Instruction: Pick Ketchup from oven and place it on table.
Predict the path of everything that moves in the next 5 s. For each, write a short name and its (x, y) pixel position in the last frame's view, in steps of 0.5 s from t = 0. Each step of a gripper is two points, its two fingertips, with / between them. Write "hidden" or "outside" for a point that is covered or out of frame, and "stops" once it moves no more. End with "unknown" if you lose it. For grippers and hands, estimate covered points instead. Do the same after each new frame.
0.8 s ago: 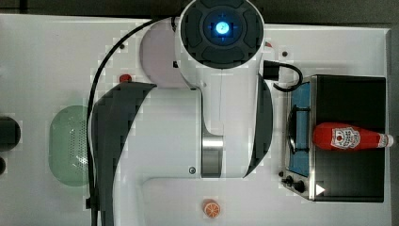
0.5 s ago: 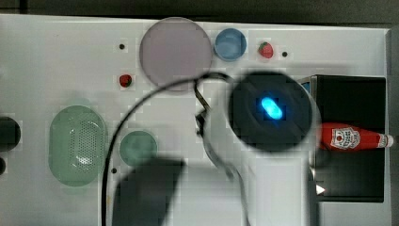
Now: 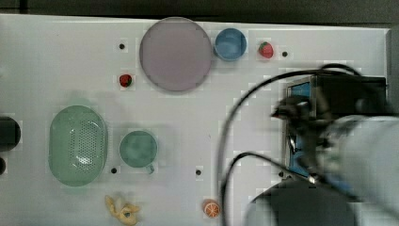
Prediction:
red ketchup bottle: hidden (351, 137) (351, 136) (351, 136) (359, 133) (346, 115) hidden hidden hidden hidden (223, 112)
gripper: (301, 161)/(278, 116) (351, 158)/(343, 120) (363, 153)/(362, 119) (351, 148)/(352, 116) (358, 153)/(360, 130) (350, 144)/(346, 117) (264, 101)/(249, 74) (205, 119)/(188, 101) (215, 126)/(204, 111) (221, 137)/(207, 120) (219, 114)/(202, 91)

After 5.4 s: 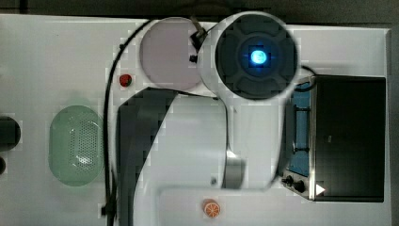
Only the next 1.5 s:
gripper: (225, 88)/(202, 56) (245, 117)/(221, 83) (240, 108)/(216, 74) (227, 108)/(202, 76)

